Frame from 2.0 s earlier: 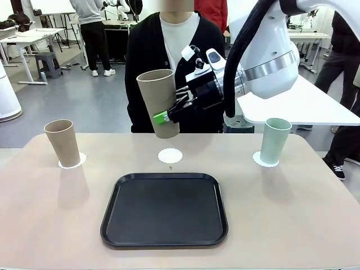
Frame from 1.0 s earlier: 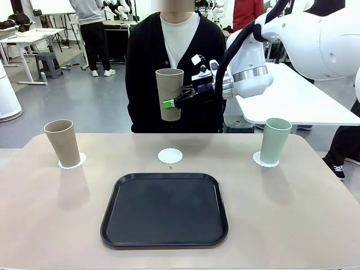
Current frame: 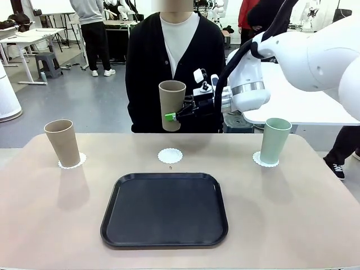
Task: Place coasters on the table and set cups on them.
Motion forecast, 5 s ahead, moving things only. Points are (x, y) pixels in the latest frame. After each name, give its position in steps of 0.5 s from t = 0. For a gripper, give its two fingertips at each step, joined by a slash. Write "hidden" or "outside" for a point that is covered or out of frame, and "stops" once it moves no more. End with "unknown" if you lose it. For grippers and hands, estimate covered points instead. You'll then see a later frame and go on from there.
brown cup: (172, 105) (172, 117) (172, 129) (169, 134) (169, 137) (169, 136) (169, 136) (168, 137) (169, 138) (170, 138) (172, 137)
robot's right gripper: (166, 108)/(165, 117) (164, 125)/(163, 134) (168, 133)/(166, 141) (166, 137)/(164, 146) (166, 140)/(164, 148) (165, 139)/(163, 147) (164, 139)/(163, 147) (165, 139)/(164, 149) (166, 140)/(165, 150) (169, 143)/(167, 152) (174, 144)/(171, 153)

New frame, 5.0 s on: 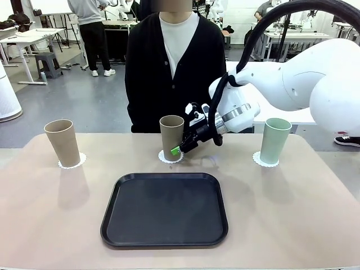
robot's right gripper: (174, 144)/(171, 153) (182, 145)/(179, 154) (199, 140)/(193, 150) (236, 125)/(222, 136) (249, 100)/(224, 109) (250, 98)/(225, 106) (250, 98)/(225, 107) (271, 121)/(251, 108) (315, 142)/(317, 118) (334, 140)/(347, 115) (336, 143)/(348, 118)

